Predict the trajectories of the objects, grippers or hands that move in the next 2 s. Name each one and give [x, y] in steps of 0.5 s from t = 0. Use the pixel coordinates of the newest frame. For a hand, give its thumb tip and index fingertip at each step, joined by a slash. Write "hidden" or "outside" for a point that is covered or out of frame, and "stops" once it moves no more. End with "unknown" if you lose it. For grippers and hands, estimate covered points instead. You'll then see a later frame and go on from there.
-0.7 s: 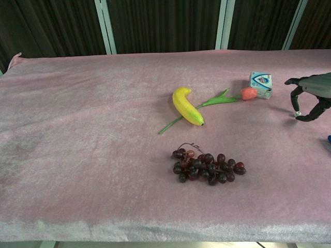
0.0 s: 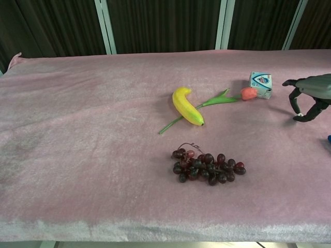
small white die: [300, 115] [297, 104] [265, 109] [247, 120] [235, 131]
five-fingered robot hand: [294, 118]/[298, 113] [289, 106]/[295, 101] [286, 74]/[280, 40] outside outside

